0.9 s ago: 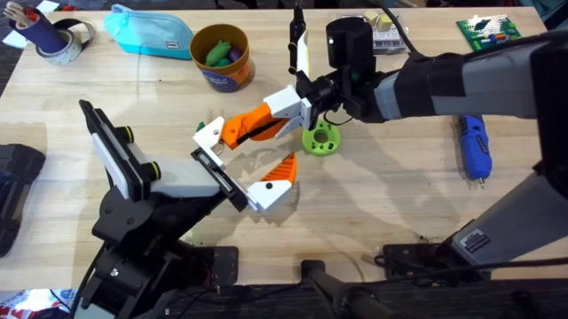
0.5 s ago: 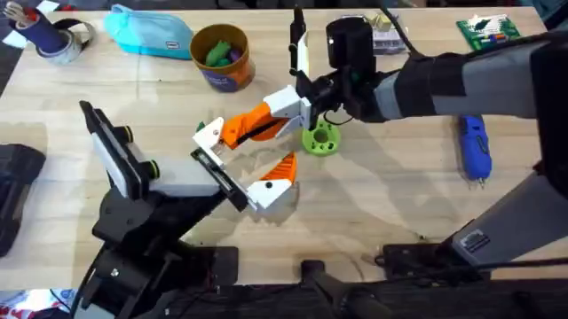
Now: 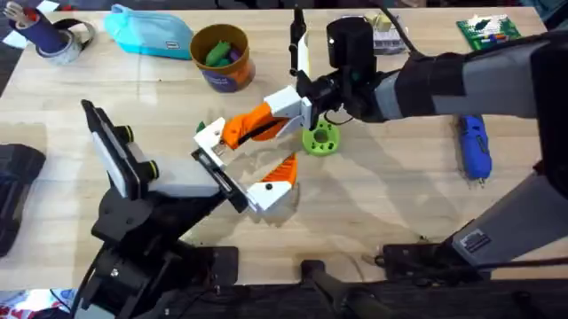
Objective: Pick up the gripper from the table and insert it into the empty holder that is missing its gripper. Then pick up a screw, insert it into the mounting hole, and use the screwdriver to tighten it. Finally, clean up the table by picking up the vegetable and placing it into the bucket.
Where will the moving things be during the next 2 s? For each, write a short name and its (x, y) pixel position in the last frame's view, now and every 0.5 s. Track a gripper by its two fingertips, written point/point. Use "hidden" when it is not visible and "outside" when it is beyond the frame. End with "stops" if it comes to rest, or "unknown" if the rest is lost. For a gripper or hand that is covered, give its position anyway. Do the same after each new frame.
right gripper: (222, 137)/(232, 149) (224, 139)/(233, 147) (214, 149)/(220, 156) stops

